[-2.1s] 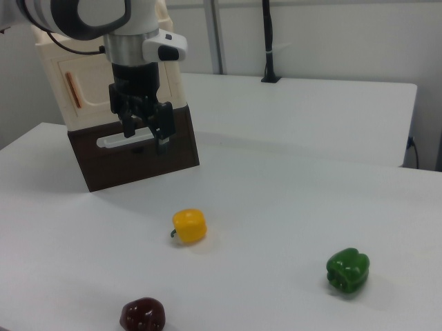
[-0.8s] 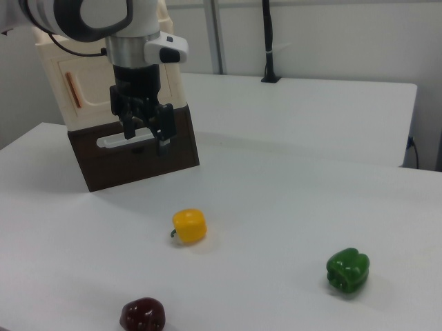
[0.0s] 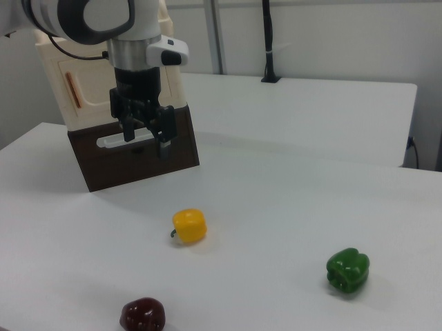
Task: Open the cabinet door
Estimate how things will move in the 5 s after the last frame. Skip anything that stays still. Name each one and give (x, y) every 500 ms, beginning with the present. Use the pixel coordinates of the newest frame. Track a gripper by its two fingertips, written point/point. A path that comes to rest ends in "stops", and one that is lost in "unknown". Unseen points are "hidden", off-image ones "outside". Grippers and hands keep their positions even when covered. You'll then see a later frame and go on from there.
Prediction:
gripper: (162, 156)/(132, 142) (162, 156)/(131, 142) (158, 154)/(126, 141) (142, 146)/(106, 134) (118, 118)/(80, 108) (92, 101)/(53, 95) (88, 85)/(50, 83) (93, 88)/(58, 90) (93, 101)/(63, 102) (77, 97)/(55, 100) (85, 97)/(67, 101)

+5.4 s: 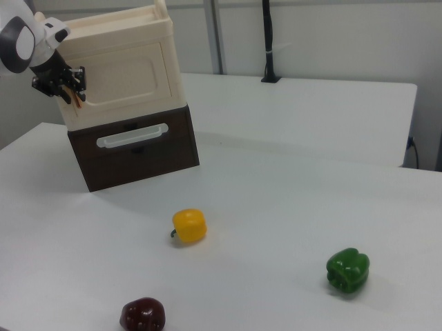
cream cabinet door with copper handle: (117, 80) (117, 80) (117, 80) (117, 80) (117, 81) (117, 82) (122, 85) (134, 87) (146, 90) (155, 92) (161, 92)
gripper: (85, 99)/(71, 102) (81, 98)/(74, 100) (80, 98)/(74, 100) (80, 97)/(75, 98) (79, 98)/(75, 99) (80, 102)/(75, 103) (84, 110)/(79, 111) (110, 132)/(88, 132) (144, 139)/(116, 133) (147, 143)/(121, 135) (151, 147)/(125, 137)

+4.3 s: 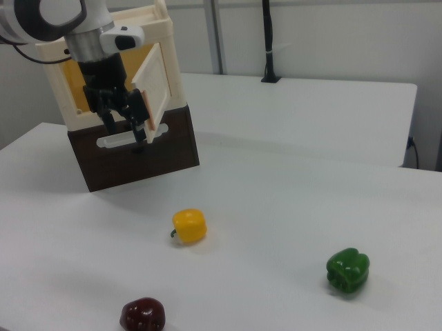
gripper: (142, 140)/(115, 132) (150, 146)/(124, 136) (154, 146)/(128, 136) stops

